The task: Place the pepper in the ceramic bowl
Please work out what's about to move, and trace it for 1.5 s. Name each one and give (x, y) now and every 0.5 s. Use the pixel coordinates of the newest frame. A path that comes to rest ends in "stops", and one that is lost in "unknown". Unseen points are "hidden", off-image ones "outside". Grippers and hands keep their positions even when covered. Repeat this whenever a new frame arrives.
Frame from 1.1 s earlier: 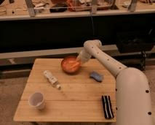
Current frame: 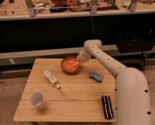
orange-red pepper: (74, 65) (74, 64) (73, 65) (71, 65)

